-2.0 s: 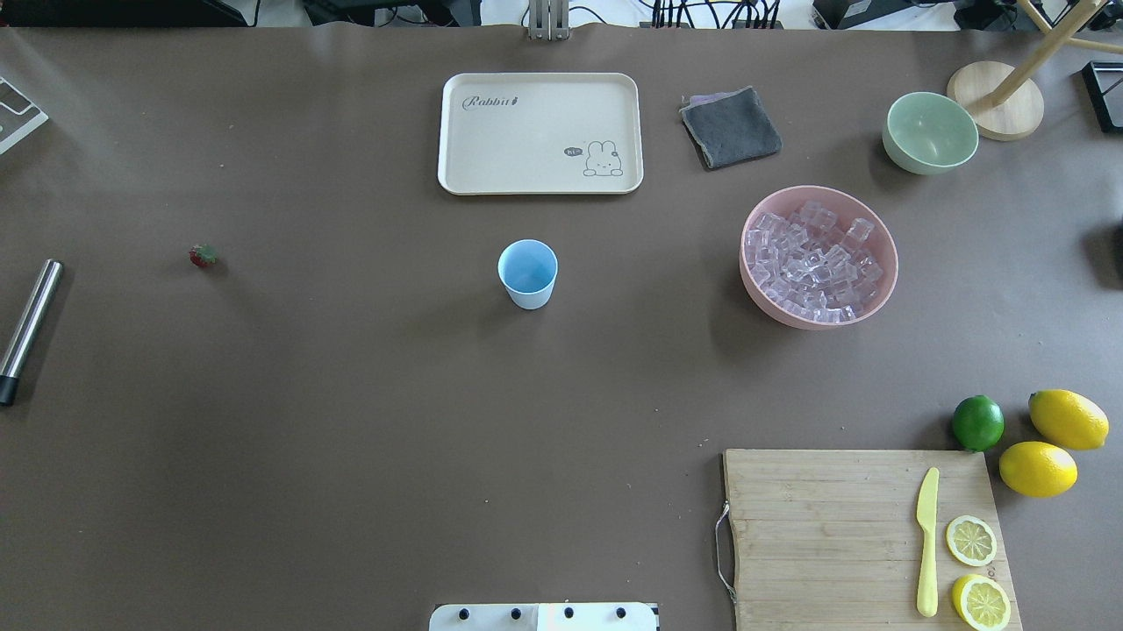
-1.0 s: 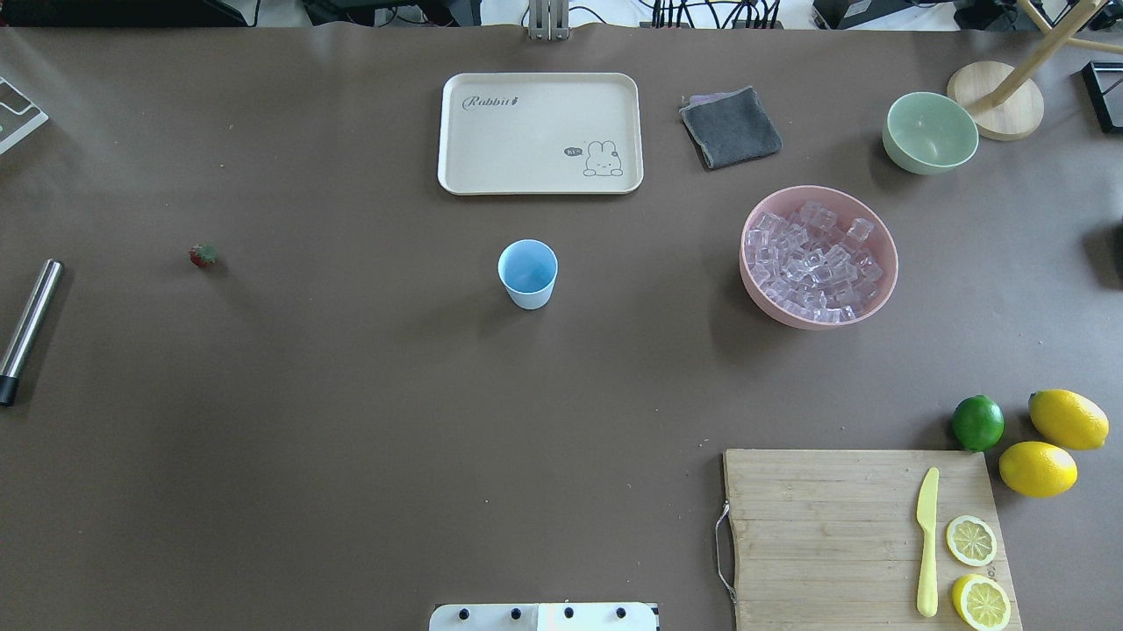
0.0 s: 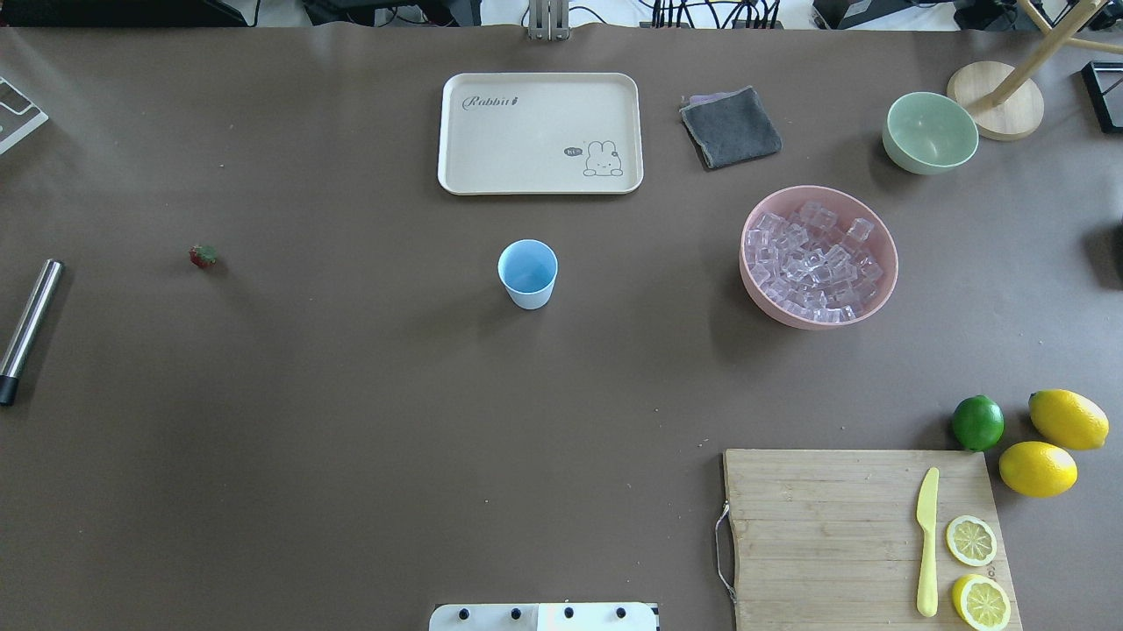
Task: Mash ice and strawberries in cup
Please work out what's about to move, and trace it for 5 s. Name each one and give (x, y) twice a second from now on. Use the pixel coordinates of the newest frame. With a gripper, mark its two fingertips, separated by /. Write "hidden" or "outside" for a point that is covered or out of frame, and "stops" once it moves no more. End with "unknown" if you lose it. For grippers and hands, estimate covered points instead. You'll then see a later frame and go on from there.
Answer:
robot's right gripper: outside outside outside (944, 207)/(1009, 184) (841, 227)/(905, 208) (807, 245)/(868, 226) (807, 245)/(857, 229) (806, 254)/(850, 238) (814, 259)/(848, 245) (817, 262)/(847, 249) (824, 259)/(842, 251)

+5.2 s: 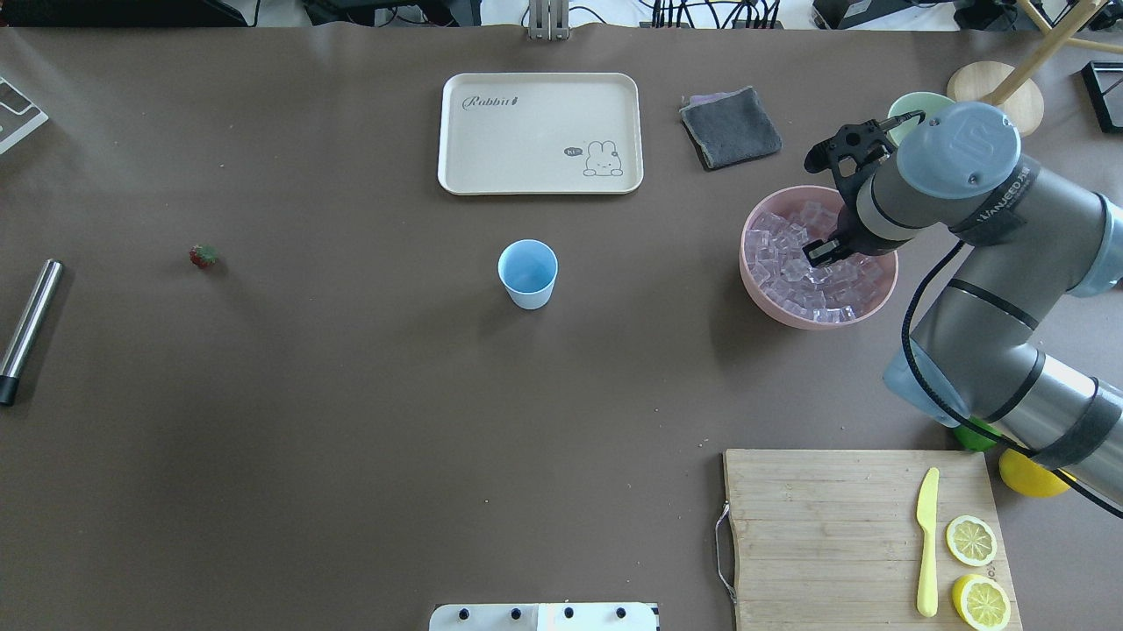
clear ice cube: (821, 266) (818, 246) (776, 212) (651, 213) (545, 221) (525, 251) (527, 269) (528, 279) stops
robot's right gripper: (825, 258)/(842, 250) (825, 240)/(843, 233) (770, 208)/(788, 202) (644, 201)/(663, 198) (537, 216)/(557, 215) (516, 240)/(536, 238) (509, 244)/(549, 240) (548, 229)/(616, 221) (678, 214)/(744, 201) (753, 216)/(819, 198) (775, 233)/(837, 215)

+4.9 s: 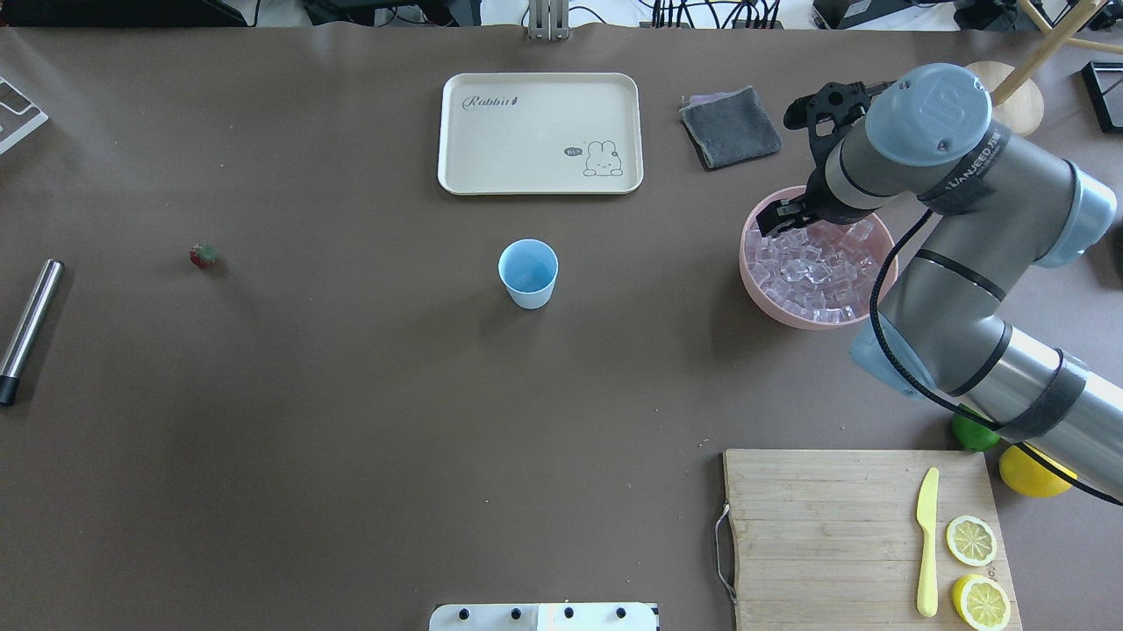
clear ice cube: (790, 258) (790, 258) (790, 258) (790, 258) (790, 258) (790, 254) (790, 249) (767, 215) (670, 217) (568, 222) (517, 231)
robot's right gripper: (774, 229)/(837, 211) (773, 246)/(832, 229) (777, 251)/(834, 234) (775, 252)/(827, 237) (786, 253)/(818, 244) (791, 252)/(811, 246) (790, 246)/(807, 241) (760, 209)/(778, 204) (644, 176)/(662, 175) (521, 186)/(539, 186) (506, 213)/(524, 213)

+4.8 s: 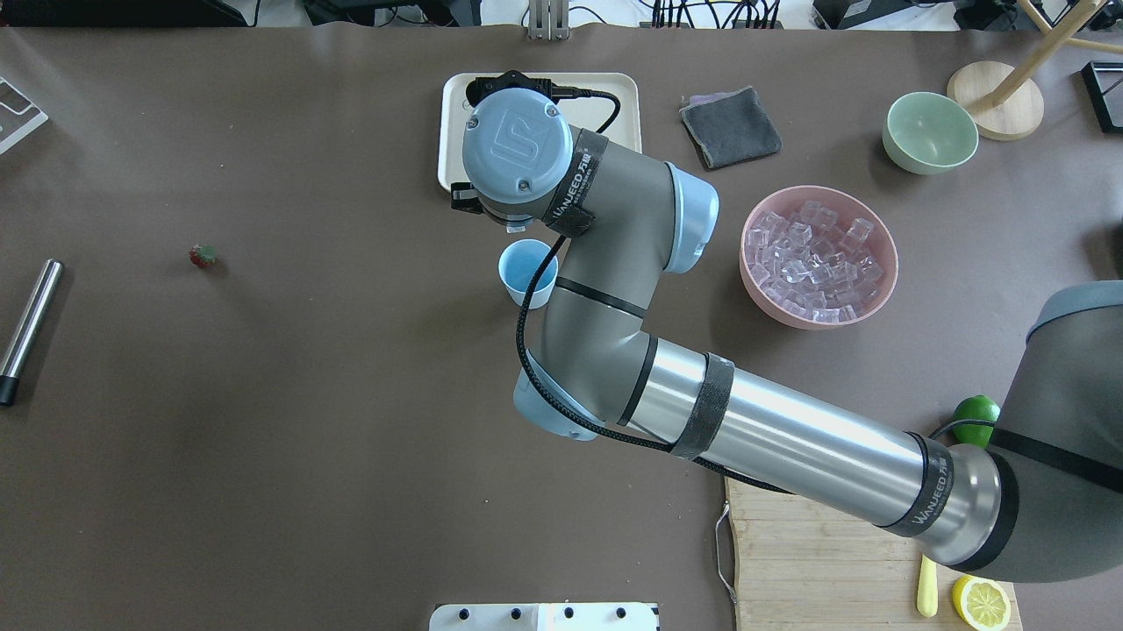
clear ice cube: (516, 224) (519, 238) (524, 261) (528, 277) stops
robot's right gripper: (506, 204)/(524, 204) (508, 220)/(527, 220) (506, 228)/(538, 227) (554, 225)/(623, 218) (701, 218)/(769, 203) (808, 234)/(876, 214) (814, 240)/(882, 221) (801, 267)/(872, 256) (799, 284)/(867, 276) (805, 294)/(848, 288) (803, 301)/(838, 296)

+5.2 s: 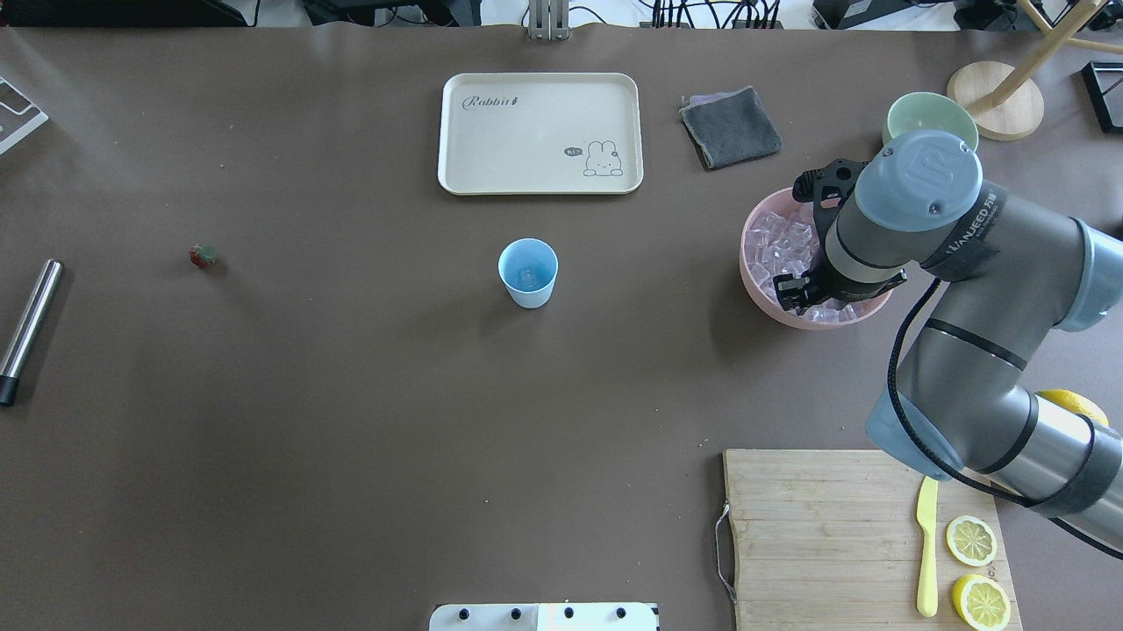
clear ice cube: (825, 314) (825, 315) (826, 318) (825, 321) (824, 324) (823, 325) (804, 310) (741, 266) (678, 223) (616, 201) (557, 228)
robot's right gripper: (799, 306)/(835, 301) (806, 310)/(842, 305) (801, 321)/(837, 316) (803, 323)/(834, 318) (803, 327)/(834, 322) (805, 328)/(834, 324) (810, 319)/(832, 316) (806, 294)/(829, 291) (738, 221)/(761, 219) (584, 191)/(606, 193) (521, 220)/(542, 221)

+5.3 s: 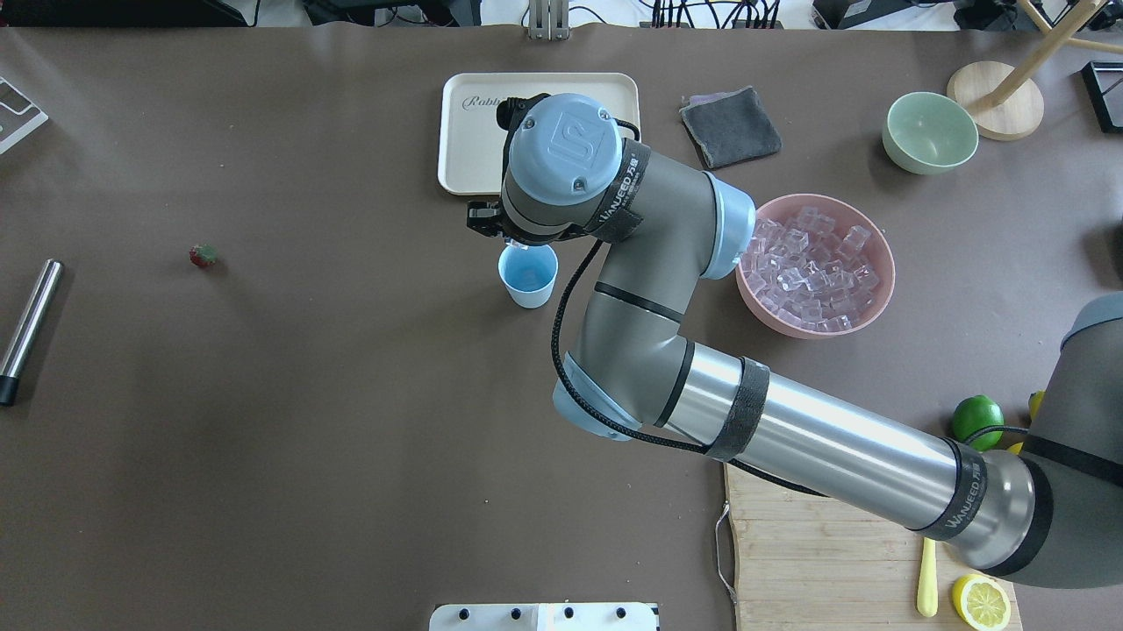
clear ice cube: (521, 244) (523, 257) (525, 269) stops
robot's left gripper: outside outside outside (64, 189)/(131, 197) (132, 219)/(196, 228) (140, 219)/(203, 228) (142, 220)/(204, 229) (141, 224)/(203, 231) (160, 228)/(219, 236) (173, 235)/(230, 244) (182, 247)/(231, 255)
robot's right gripper: (512, 232)/(533, 234) (530, 251)/(563, 252) (573, 224)/(645, 228) (784, 189)/(859, 182) (1032, 184)/(1105, 159) outside outside outside outside outside outside

